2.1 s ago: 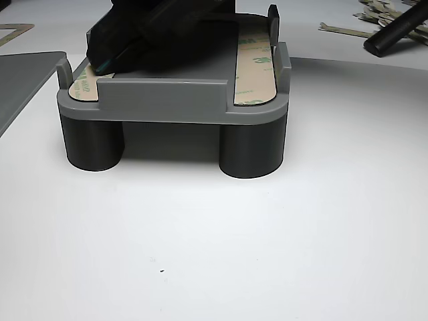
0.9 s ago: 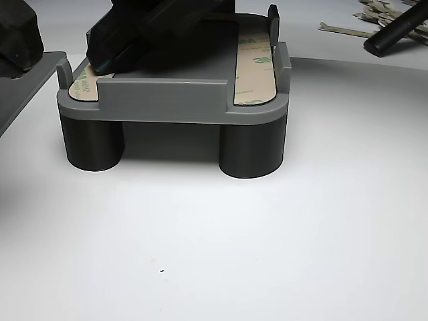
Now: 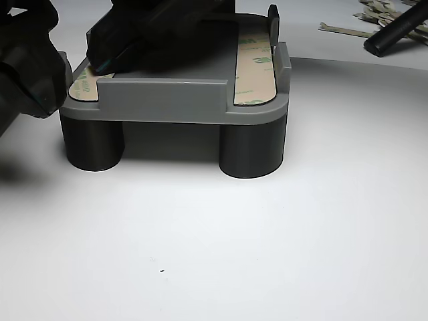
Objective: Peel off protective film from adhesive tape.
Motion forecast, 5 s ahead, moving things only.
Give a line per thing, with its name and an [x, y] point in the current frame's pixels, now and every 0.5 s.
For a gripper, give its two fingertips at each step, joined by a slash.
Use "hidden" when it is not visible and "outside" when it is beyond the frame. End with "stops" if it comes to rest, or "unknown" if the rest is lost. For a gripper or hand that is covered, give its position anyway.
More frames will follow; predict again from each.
left gripper: [53, 113]/[47, 117] [61, 114]/[55, 118] [70, 114]/[64, 118] [73, 115]/[67, 119] [74, 115]/[68, 120] [75, 115]/[69, 120] [76, 115]/[70, 120] [79, 113]/[73, 118] [81, 112]/[75, 116] [82, 111]/[76, 115] [84, 109]/[78, 114]

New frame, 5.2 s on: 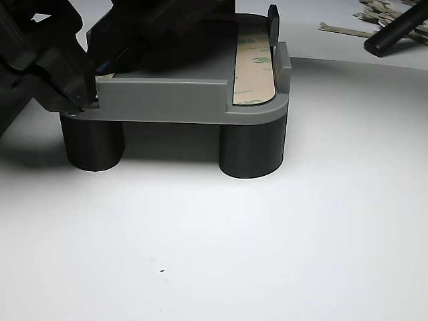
left gripper: [84, 109]/[78, 114] [85, 108]/[79, 112] [81, 109]/[75, 113] [77, 110]/[71, 115] [74, 110]/[68, 114] [74, 108]/[68, 112] [76, 106]/[70, 110] [75, 105]/[69, 109] [77, 100]/[71, 104] [80, 94]/[73, 98] [80, 94]/[74, 98]

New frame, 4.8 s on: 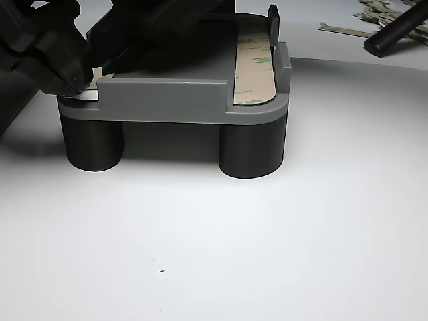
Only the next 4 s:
left gripper: [81, 91]/[74, 95] [79, 98]/[73, 102] [78, 103]/[71, 107] [77, 105]/[71, 109] [71, 78]/[63, 82] [60, 32]/[51, 37] [53, 5]/[44, 10] outside outside

